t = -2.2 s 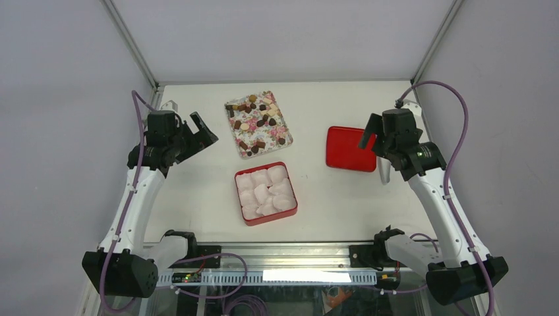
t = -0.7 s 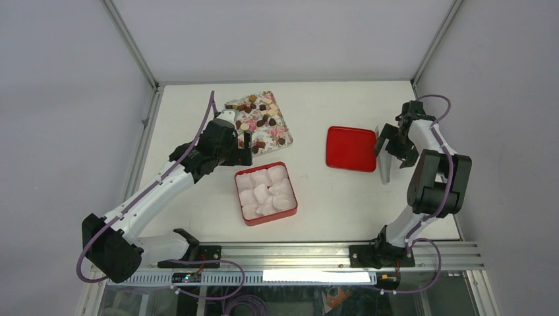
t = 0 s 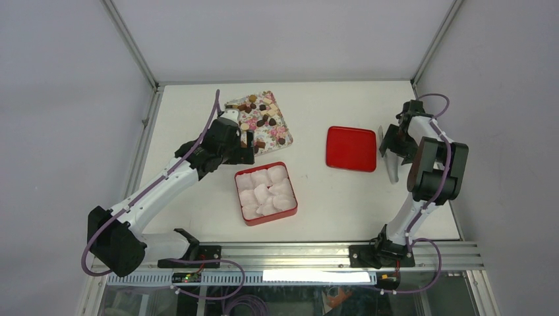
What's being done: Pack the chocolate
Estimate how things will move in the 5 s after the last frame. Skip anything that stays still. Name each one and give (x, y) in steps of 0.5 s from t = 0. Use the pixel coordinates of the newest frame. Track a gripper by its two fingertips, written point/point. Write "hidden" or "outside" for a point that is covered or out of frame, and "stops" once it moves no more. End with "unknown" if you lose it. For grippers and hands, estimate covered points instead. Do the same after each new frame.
metal tongs: (389, 155) (389, 155) (384, 154) (383, 153) (382, 152) (382, 152) (380, 153) (347, 141) (297, 138) (293, 140) (294, 144)
robot's left gripper: (226, 154)/(253, 155) (227, 153)/(254, 155) (229, 153)/(256, 155) (230, 145)/(256, 150) (230, 146)/(257, 151) (231, 146)/(257, 150) (230, 145)/(256, 150) (210, 143)/(236, 139) (209, 140)/(233, 132) (221, 142)/(236, 136) (228, 141)/(236, 138)
robot's right gripper: (385, 156)/(402, 163) (383, 157)/(396, 161) (376, 157)/(391, 162) (374, 155)/(393, 162) (376, 155)/(388, 160) (377, 152)/(389, 157) (380, 154)/(383, 155) (341, 122)/(345, 123) (294, 146)/(298, 145) (293, 144)/(296, 143) (294, 149)/(298, 148)

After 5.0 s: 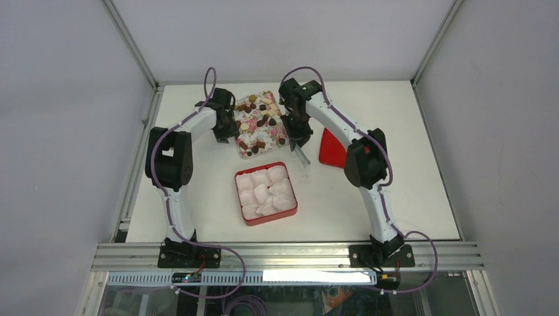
floral tray: (259, 125) (258, 124) (263, 125) (279, 131) stops
metal tongs: (293, 144) (294, 145) (302, 148) (310, 150) (313, 155) (314, 159) (312, 158) (312, 157) (312, 160) (312, 163) (311, 165)
dark square chocolate: (281, 141) (283, 140) (290, 141) (302, 150) (301, 155) (301, 155) (301, 155) (301, 155) (301, 155) (301, 155) hidden
brown rectangular chocolate: (260, 144) (262, 144) (269, 144) (280, 152) stops
dark round chocolate: (254, 149) (256, 149) (263, 150) (274, 156) stops
brown rectangular chocolate: (243, 145) (245, 145) (252, 146) (263, 151) stops
dark oval chocolate: (272, 121) (273, 121) (280, 122) (294, 129) stops
robot's left gripper: (227, 141)/(236, 138) (235, 137)/(236, 136) (243, 138)/(244, 137) (254, 143)/(255, 143) (246, 148)/(261, 145) (231, 166)/(251, 163) (230, 187)/(244, 185) (232, 187)/(233, 187) (234, 189)/(235, 189) (230, 184)/(246, 182) (226, 165)/(245, 162)
robot's right gripper: (294, 149)/(298, 148) (294, 149)/(298, 148) (301, 152)/(305, 151) (310, 156)/(315, 155) (312, 162)/(318, 160) (312, 166)/(321, 164) (310, 163)/(320, 161) (309, 163)/(319, 161) (309, 169)/(320, 166) stops

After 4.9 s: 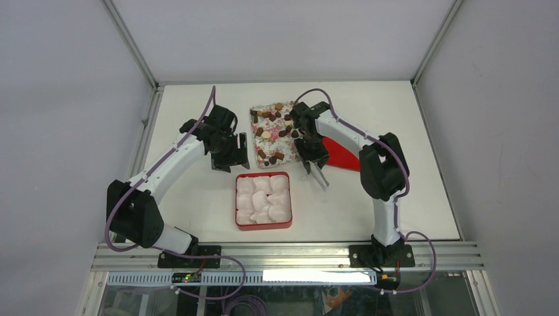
metal tongs: (311, 165) (310, 164) (300, 165) (276, 185) (268, 199) (266, 199) (286, 166) (297, 162) (296, 161) (296, 161) (292, 167)
robot's left gripper: (229, 170)/(248, 167) (223, 161)/(242, 157) (212, 156)/(231, 150) stops
robot's right gripper: (310, 172)/(319, 169) (310, 170)/(317, 168) (301, 161)/(308, 159) (272, 194)/(278, 189) (267, 205)/(273, 200) (263, 203)/(271, 198) (281, 170)/(289, 167) (297, 169)/(305, 165) (297, 170)/(305, 165) (297, 168)/(303, 164) (296, 161)/(302, 158)

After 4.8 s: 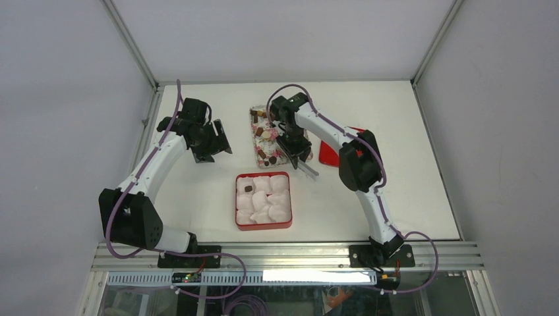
metal tongs: (295, 161) (286, 180) (277, 200) (274, 207) (273, 207) (288, 172) (292, 162) stops
brown rectangular chocolate: (279, 154) (265, 173) (251, 192) (246, 199) (246, 204) stops
robot's right gripper: (297, 166)/(302, 164) (288, 171)/(293, 168) (275, 209)/(279, 204) (274, 212)/(278, 207) (273, 213)/(278, 207) (281, 181)/(287, 176) (294, 172)/(301, 166) (290, 169)/(298, 164) (294, 171)/(300, 167) stops

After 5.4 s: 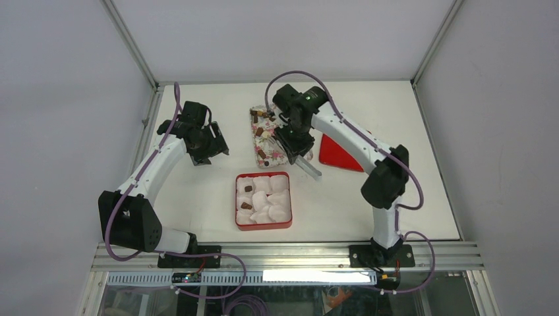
metal tongs: (296, 157) (279, 210) (276, 220) (278, 204) (280, 184) (283, 164) (281, 160) (282, 158) (284, 178) (283, 191) (283, 195)
dark round chocolate: hidden (250, 204) (246, 216) (245, 218) stops
brown rectangular chocolate: (261, 154) hidden hidden hidden hidden (261, 154) (263, 152) (264, 148) (262, 164) (261, 176) (261, 181)
robot's left gripper: (209, 162)/(227, 153) (206, 161)/(223, 152) (206, 161)/(223, 152) (206, 161)/(223, 152) (197, 159)/(215, 149) (196, 158)/(213, 149) (196, 160)/(213, 150) stops
robot's right gripper: (293, 162)/(299, 159) (277, 220)/(281, 214) (275, 226)/(280, 220) (275, 227)/(280, 219) (283, 170)/(291, 165) (279, 167)/(287, 162) (279, 168)/(286, 164) (282, 166)/(286, 163) (284, 169)/(289, 165) (281, 197)/(286, 193) (281, 200)/(286, 197)

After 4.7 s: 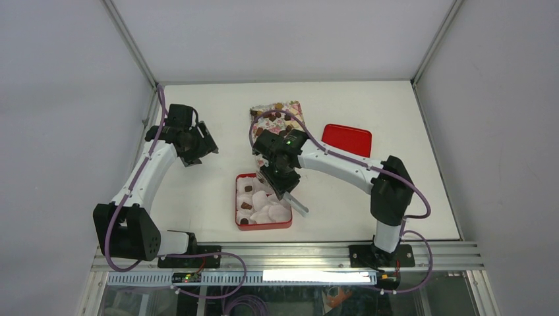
metal tongs: (283, 193) (282, 197) (291, 179) (300, 161) (308, 145) (309, 148) (310, 151) (310, 155) (301, 173) (292, 190) (284, 207)
robot's right gripper: (280, 197)/(286, 193) (281, 202)/(287, 197) (281, 196)/(288, 191) (309, 147)/(319, 145) (305, 152)/(315, 149) (304, 153)/(314, 150) (304, 153)/(312, 151) (304, 162)/(311, 160) (286, 204)/(292, 199) (284, 213)/(290, 208) (283, 213)/(290, 207)

